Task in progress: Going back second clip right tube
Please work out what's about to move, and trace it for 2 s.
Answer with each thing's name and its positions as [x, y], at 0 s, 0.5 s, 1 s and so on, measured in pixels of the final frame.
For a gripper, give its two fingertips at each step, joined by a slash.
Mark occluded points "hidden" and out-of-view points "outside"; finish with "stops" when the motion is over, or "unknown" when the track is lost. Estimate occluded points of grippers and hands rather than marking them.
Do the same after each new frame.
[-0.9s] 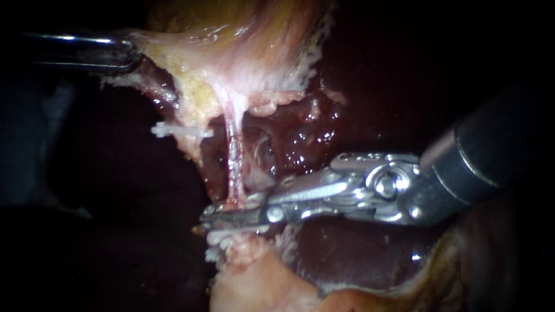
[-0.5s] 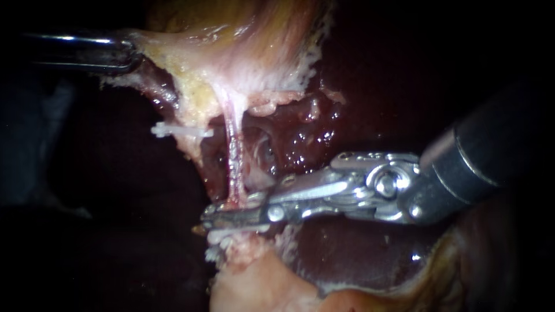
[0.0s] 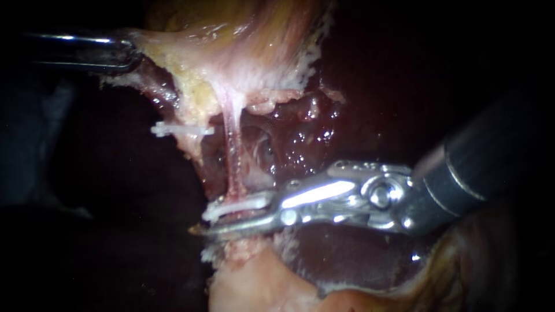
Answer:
white surgical clip: [236, 206] [237, 200] [238, 196] [247, 197] [254, 198]
yellowish gallbladder: [227, 53] [228, 52] [228, 52] [238, 55] [251, 59]
left gripper: [141, 44]/[139, 63] [141, 45]/[139, 64] [141, 46]/[139, 65] [154, 57]/[151, 75] [184, 73]/[179, 90]
right gripper: [210, 203]/[198, 232] [265, 176]/[256, 219] [319, 149]/[312, 204] [334, 144]/[330, 200] [333, 144]/[330, 201]

